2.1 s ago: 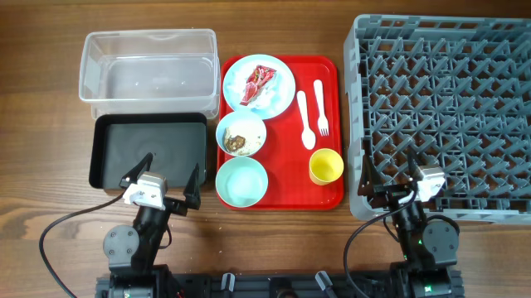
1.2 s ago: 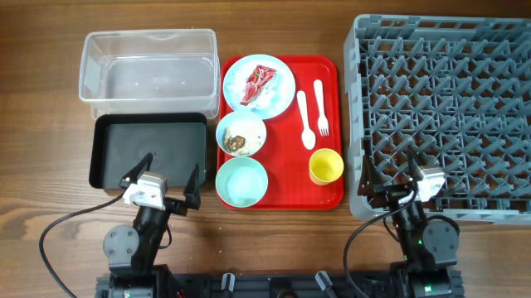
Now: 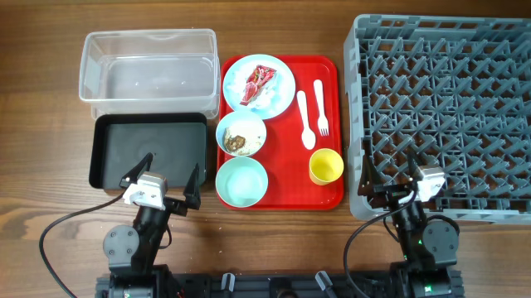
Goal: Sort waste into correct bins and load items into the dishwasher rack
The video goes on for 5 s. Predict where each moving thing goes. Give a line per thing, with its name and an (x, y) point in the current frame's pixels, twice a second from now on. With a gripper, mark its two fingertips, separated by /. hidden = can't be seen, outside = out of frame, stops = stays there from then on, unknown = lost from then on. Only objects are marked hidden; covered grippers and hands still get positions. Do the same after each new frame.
red wrapper: (258, 84) (258, 84) (258, 84) (258, 84) (258, 84) (258, 84) (256, 85) (251, 71) (245, 54) (189, 44) (172, 70)
crumpled white napkin: (256, 89) (256, 89) (256, 89) (256, 89) (256, 89) (256, 89) (256, 89) (251, 71) (246, 51) (192, 42) (178, 82)
robot's left gripper: (152, 154)/(196, 164) (153, 154)/(197, 164) (147, 145)/(194, 159) (136, 93)/(187, 109) (220, 31)/(261, 47) (250, 64)/(283, 77) (245, 78)/(277, 92) (257, 89)/(264, 92) (255, 74)/(255, 74) (165, 54)/(171, 53) (152, 68)/(190, 61)
robot's right gripper: (366, 155)/(407, 150) (359, 158)/(400, 149) (355, 158)/(398, 140) (357, 127)/(402, 109) (343, 122)/(382, 108) (338, 132)/(375, 123) stops

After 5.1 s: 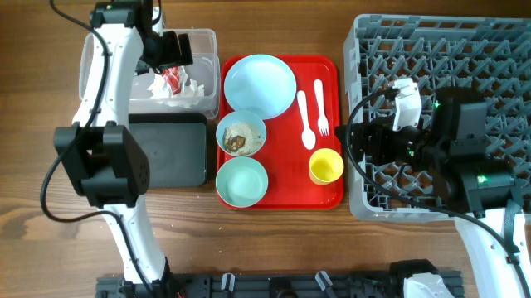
light blue plate: (259, 86) (259, 86) (259, 86) (260, 86) (265, 83) (269, 79) stops
light blue bowl: (241, 133) (241, 133) (241, 133) (242, 133) (250, 134) (247, 132) (181, 129) (170, 136) (177, 146) (174, 136) (166, 130)
rice and food scraps: (241, 139) (241, 139) (241, 139) (244, 139) (250, 139) (248, 137) (179, 132) (163, 142) (163, 154) (161, 156) (153, 160)
robot's left gripper: (151, 68)/(190, 61) (161, 89)/(205, 76) (253, 117)/(294, 116) (265, 133)/(291, 132) (273, 131)/(274, 131) (273, 131)/(273, 131) (195, 112)/(196, 112) (180, 128)/(181, 128) (180, 134)/(180, 134) (167, 123)/(167, 123) (155, 117)/(155, 116)
robot's right gripper: (336, 130)/(372, 122) (339, 128)/(376, 121) (367, 118)/(408, 123) (378, 124)/(419, 133) (378, 125)/(419, 134) (378, 125)/(419, 134) (376, 126)/(416, 135) stops

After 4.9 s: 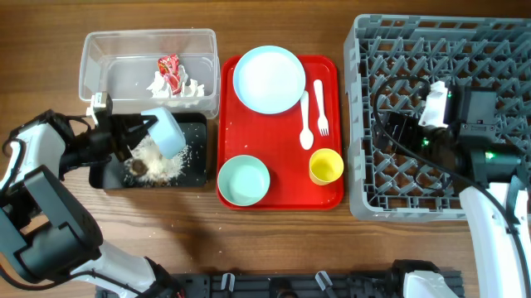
light blue bowl: (166, 132) (166, 126) (167, 127) (167, 125) (169, 118) (176, 110) (221, 101) (265, 127) (269, 132) stops
robot's left gripper: (156, 118)/(156, 118) (152, 112)/(152, 112) (154, 114)/(154, 114) (156, 113)/(156, 113) (154, 108)/(154, 108) (165, 96)/(165, 96) (227, 93)/(227, 93) (284, 129)/(285, 129) (272, 132)/(295, 140) (189, 103)/(219, 92) (152, 113)/(181, 96)
robot's right gripper: (373, 126)/(413, 137) (373, 127)/(413, 137) (373, 128)/(412, 139) (373, 129)/(412, 139) (373, 129)/(412, 140) (372, 131)/(412, 141) (372, 131)/(412, 140) (372, 131)/(412, 141) (368, 119)/(403, 126) (319, 104)/(351, 105) (284, 109)/(310, 113)

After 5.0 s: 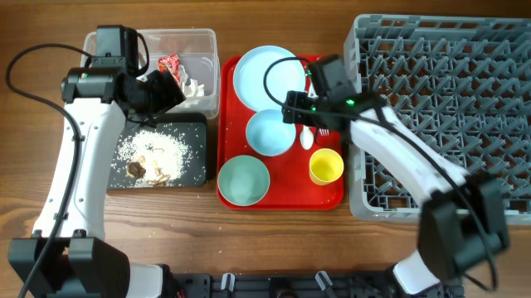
light blue bowl: (270, 132) (276, 126) (281, 121) (383, 36) (421, 13) (413, 21) (400, 33) (380, 61) stops
robot's right gripper: (284, 109)/(310, 113) (293, 131)/(299, 132) (309, 116)/(309, 116) (444, 61)/(444, 61) (450, 10)/(450, 10) (421, 28)/(421, 28) (403, 43)/(422, 36) (368, 46)/(392, 32) (357, 47)/(390, 28) (270, 112)/(295, 107) (259, 167)/(275, 166)

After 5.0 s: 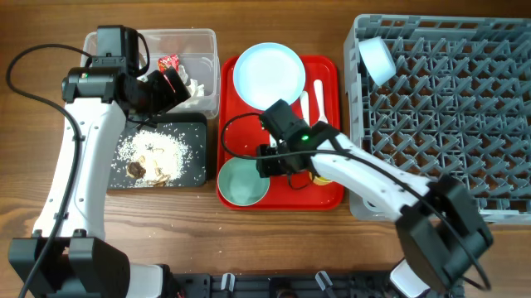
mint green bowl: (243, 180) (251, 170) (368, 98) (442, 78) (420, 92) (414, 99) (415, 98) (414, 98) (417, 100) (415, 100) (408, 98)
robot's right gripper: (259, 167)/(275, 166) (272, 172)/(273, 172) (391, 94)/(391, 94) (473, 88)/(473, 88) (425, 96)/(426, 96) (432, 99)/(432, 99) (434, 99)/(434, 99) (434, 88)/(434, 88) (422, 94)/(422, 93) (427, 85)/(427, 85) (410, 87)/(410, 86)

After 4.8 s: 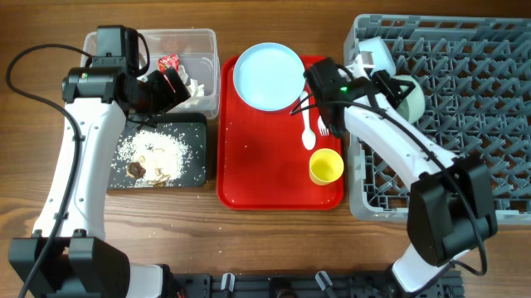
light blue plate: (269, 76) (269, 76) (269, 76) (269, 76) (269, 76) (269, 76) (269, 76) (269, 76) (269, 76) (262, 87) (269, 83)
mint green bowl: (407, 99) (409, 97) (411, 97) (410, 100) (401, 108) (385, 123) (380, 130) stops
robot's right gripper: (412, 86)/(412, 86) (413, 84)/(413, 84) (417, 83)/(418, 82) (414, 88)/(414, 88) (389, 94)/(392, 90) (361, 112)/(380, 88) (300, 76)/(343, 55) (265, 71)/(292, 71) (282, 100)/(296, 106) (290, 106)/(291, 106) (303, 95)/(303, 95)

